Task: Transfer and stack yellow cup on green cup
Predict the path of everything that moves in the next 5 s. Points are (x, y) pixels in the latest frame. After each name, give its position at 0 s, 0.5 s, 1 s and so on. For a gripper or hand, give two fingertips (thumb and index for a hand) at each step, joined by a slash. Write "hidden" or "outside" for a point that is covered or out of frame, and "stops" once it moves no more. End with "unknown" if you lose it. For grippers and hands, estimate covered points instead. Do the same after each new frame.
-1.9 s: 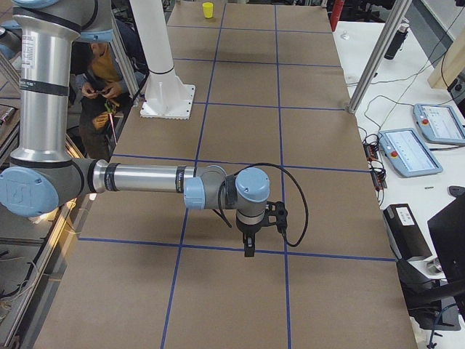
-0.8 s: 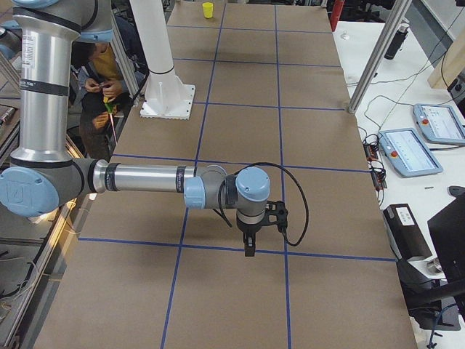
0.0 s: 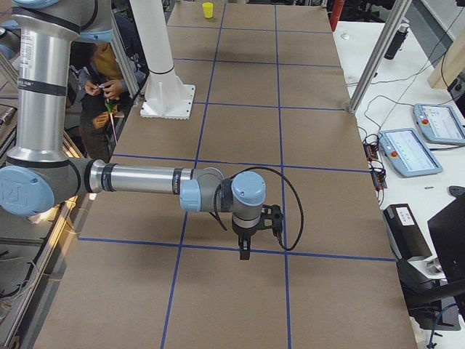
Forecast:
robot's left gripper: outside outside outside outside outside outside outside outside outside (212, 7)/(219, 2) (211, 11)/(218, 6)
robot's right gripper: (243, 229)/(244, 254) (237, 232)/(236, 258) (232, 235)/(231, 261) (230, 236)/(229, 262) stops

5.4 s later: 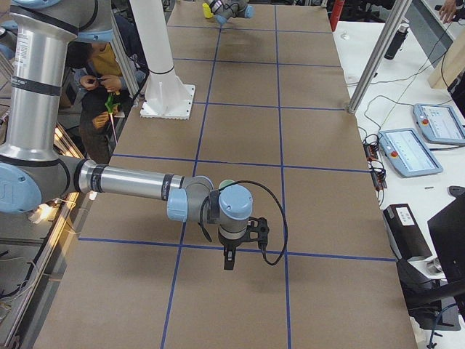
robot's left gripper: (211, 11)/(219, 8) (208, 10)/(216, 8) (206, 10)/(213, 8) (203, 12)/(210, 10) (200, 12)/(206, 9) (200, 11)/(205, 8) (199, 9)/(204, 8) outside outside outside outside
robot's right gripper: (230, 238)/(229, 264) (231, 238)/(230, 263) (231, 237)/(231, 263) (232, 237)/(231, 262) (232, 237)/(231, 262) (232, 237)/(231, 262) (231, 237)/(231, 263) (231, 237)/(230, 263) (231, 237)/(230, 263) (240, 231)/(241, 257) (249, 226)/(252, 251)

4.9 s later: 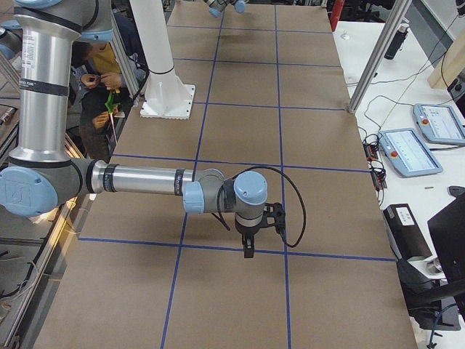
yellow cup: hidden hidden hidden hidden hidden hidden (271, 5) (269, 13) (267, 22) (265, 31) (262, 41)
robot's left gripper: outside outside outside outside outside/(267, 2) (272, 1)/(268, 6) (276, 9)/(268, 13) (273, 20)/(262, 22) (269, 30)/(258, 29) (270, 40)/(258, 38) (268, 53)/(256, 52)
robot's right gripper: (247, 227)/(250, 252) (249, 226)/(253, 251) (249, 226)/(252, 251) (248, 227)/(252, 252) (248, 227)/(251, 252) (248, 226)/(251, 251) (248, 223)/(251, 248) (250, 218)/(254, 243) (259, 211)/(265, 236) (268, 192)/(274, 216) (281, 148)/(284, 171)

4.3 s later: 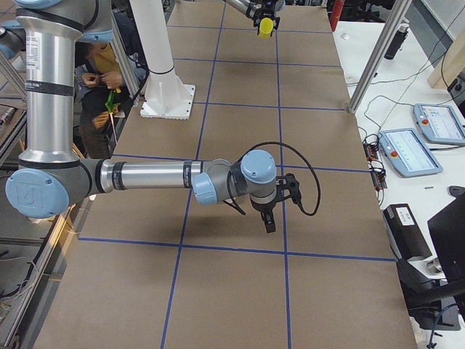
yellow cup: (266, 28) (263, 38) (261, 48) (257, 56) (253, 64) (251, 67) (250, 68) stops
hand on the left: (97, 76)/(99, 79) outside outside outside (94, 84)/(95, 87) (93, 83)/(95, 86) (92, 81)/(94, 84) (92, 79)/(95, 83) (95, 78)/(97, 81) stops
hand on the right: (102, 74)/(102, 79) outside outside outside (104, 89)/(105, 93) (103, 86)/(103, 90) (101, 82)/(102, 86) stops
robot's left gripper: (270, 37)/(258, 35) (269, 49)/(257, 48) (265, 58)/(253, 57) (260, 68)/(247, 69) (258, 70)/(245, 71) (256, 73)/(243, 74) stops
robot's right gripper: (263, 203)/(270, 227) (279, 162)/(282, 186) (282, 116)/(283, 137) (272, 75)/(271, 95) (263, 58)/(261, 76) (258, 56)/(255, 73) (255, 64)/(253, 79) (254, 63)/(252, 79) (251, 66)/(250, 81) (247, 70)/(247, 85) (246, 70)/(246, 84)

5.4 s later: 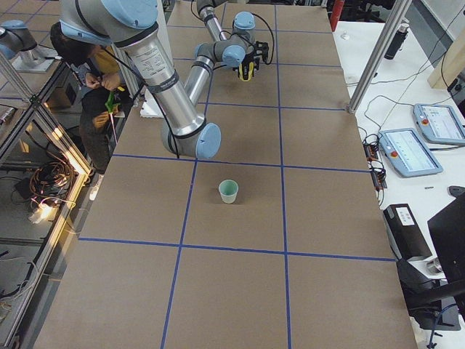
yellow cup: (246, 71) (247, 73) (251, 78) (266, 91) (282, 103) (296, 115) (295, 124) (290, 131) (281, 138) (270, 145) (255, 154)
robot's left gripper: (252, 76)/(239, 77) (253, 75)/(237, 76) (256, 74)/(239, 76) (261, 73)/(244, 75) (271, 71)/(254, 75) (296, 60)/(281, 67) (308, 44)/(296, 52) (305, 22)/(297, 29) (291, 2)/(287, 10) (273, 1)/(271, 9) outside/(257, 5)
robot's right gripper: (246, 74)/(246, 80) (248, 78)/(248, 79) (252, 83)/(251, 84) (268, 92)/(267, 93) (287, 106)/(287, 107) (295, 119)/(295, 120) (296, 128)/(296, 129) (291, 138)/(291, 139) (281, 146)/(281, 147) (273, 150)/(273, 151) (262, 153)/(262, 154)

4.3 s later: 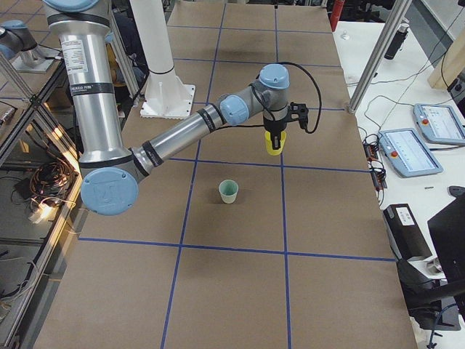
yellow cup: (275, 142) (260, 151) (244, 159) (230, 167) (227, 180) (227, 182) (228, 184) (228, 188) stops
robot's left gripper: (279, 0)/(276, 8) outside/(261, 7) outside/(249, 1) stops
robot's right gripper: (276, 148)/(276, 149) (266, 152)/(266, 153) (251, 158)/(251, 159) (228, 175)/(228, 176) (226, 188)/(226, 189) (228, 185)/(228, 186) (229, 187)/(229, 188) (229, 189)/(229, 190) (230, 181)/(230, 193) (234, 178)/(235, 199) (242, 204)/(245, 226)

